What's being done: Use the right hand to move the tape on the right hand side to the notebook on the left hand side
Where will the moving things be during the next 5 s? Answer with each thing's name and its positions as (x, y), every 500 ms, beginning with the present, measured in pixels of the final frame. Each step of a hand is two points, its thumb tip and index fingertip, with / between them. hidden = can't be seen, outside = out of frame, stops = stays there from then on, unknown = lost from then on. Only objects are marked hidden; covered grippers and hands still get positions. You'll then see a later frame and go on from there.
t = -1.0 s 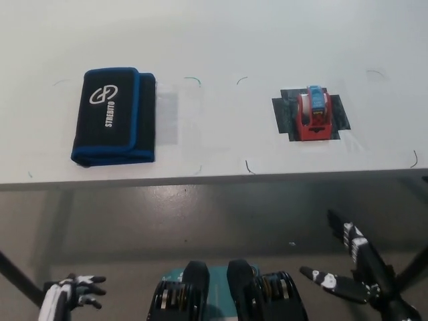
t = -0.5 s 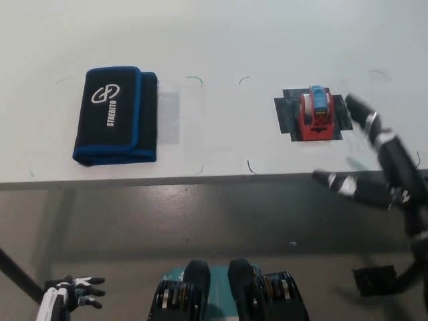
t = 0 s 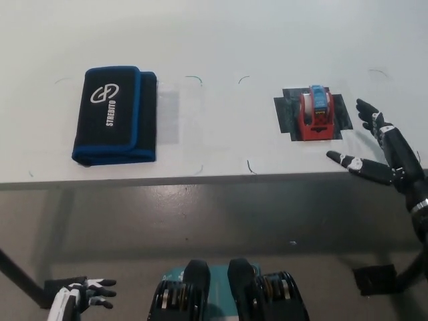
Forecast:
red tape dispenser: (316, 114) (315, 114) (315, 114) (312, 113) (297, 116) (251, 125) (217, 133) (195, 139) (199, 141) (198, 142) (194, 143)
left robot hand: (112, 308)/(116, 282) (116, 319)/(120, 292) (118, 314)/(122, 289) (122, 292)/(126, 265) (122, 288)/(127, 260) (126, 283)/(130, 258) (127, 282)/(132, 257) (131, 278)/(137, 253) (131, 283)/(138, 256) (129, 301)/(137, 272) (130, 297)/(137, 272)
right robot hand: (327, 154)/(357, 100) (332, 132)/(362, 92) (324, 114)/(354, 81) (301, 118)/(334, 81) (272, 122)/(302, 84) (220, 128)/(246, 90) (186, 137)/(210, 97) (164, 146)/(187, 104) (177, 153)/(197, 106) (260, 166)/(280, 115) (305, 233)/(328, 173)

